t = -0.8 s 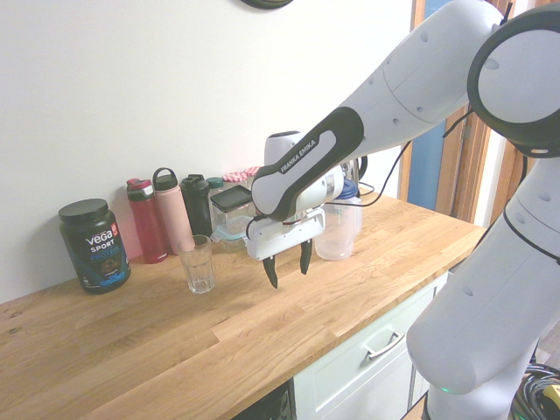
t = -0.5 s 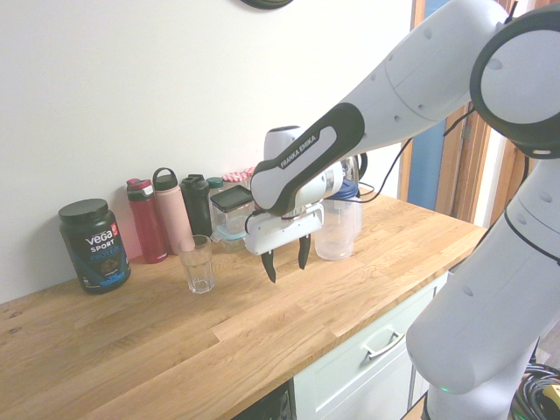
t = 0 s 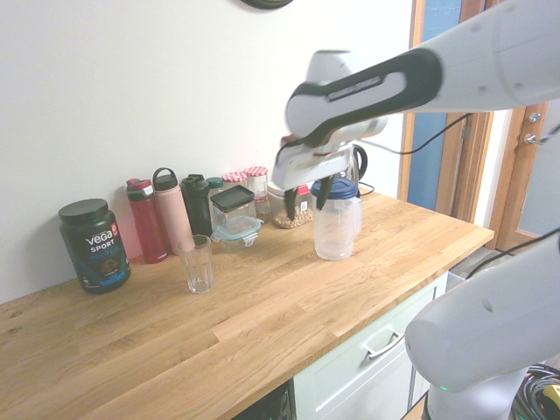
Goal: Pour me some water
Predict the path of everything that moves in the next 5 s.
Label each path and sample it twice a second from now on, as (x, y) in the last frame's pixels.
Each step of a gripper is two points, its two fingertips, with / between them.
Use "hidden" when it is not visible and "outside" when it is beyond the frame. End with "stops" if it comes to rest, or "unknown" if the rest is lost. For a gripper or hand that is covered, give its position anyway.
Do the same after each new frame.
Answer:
clear pitcher with blue lid: (335, 219) (335, 219) (335, 219) (335, 219) (335, 219) (334, 217) (332, 216) (320, 212) (285, 209) (255, 211) (252, 222)
robot gripper with black fingers: (291, 220)/(319, 209) (341, 201)/(365, 193) (342, 206)/(366, 197) (340, 212)/(364, 202) (338, 219)/(362, 207) (340, 217)/(360, 207) (343, 216)/(357, 207) (334, 210)/(345, 202) (302, 201)/(310, 194) (272, 197)/(278, 191) (262, 206)/(266, 200)

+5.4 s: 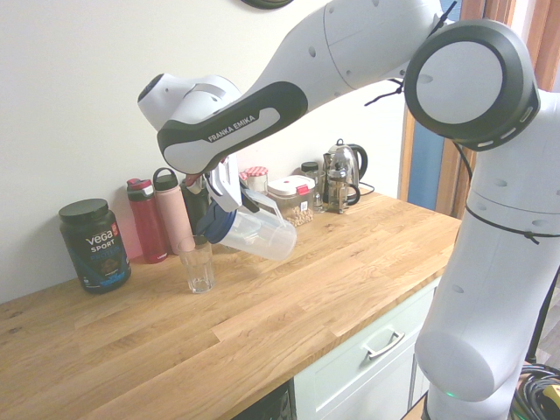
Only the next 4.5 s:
clear pitcher with blue lid: (249, 228) (245, 222) (246, 208) (273, 191) (308, 192) (328, 191) (338, 200) (341, 209) stops
robot gripper with black fingers: (256, 212)/(259, 207) (252, 205)/(255, 200) (253, 192)/(257, 186) (283, 175)/(289, 169) (321, 180)/(329, 174) (338, 188)/(349, 181) (346, 200)/(358, 193) (348, 208)/(360, 201) (350, 212)/(362, 205) (351, 214)/(366, 209)

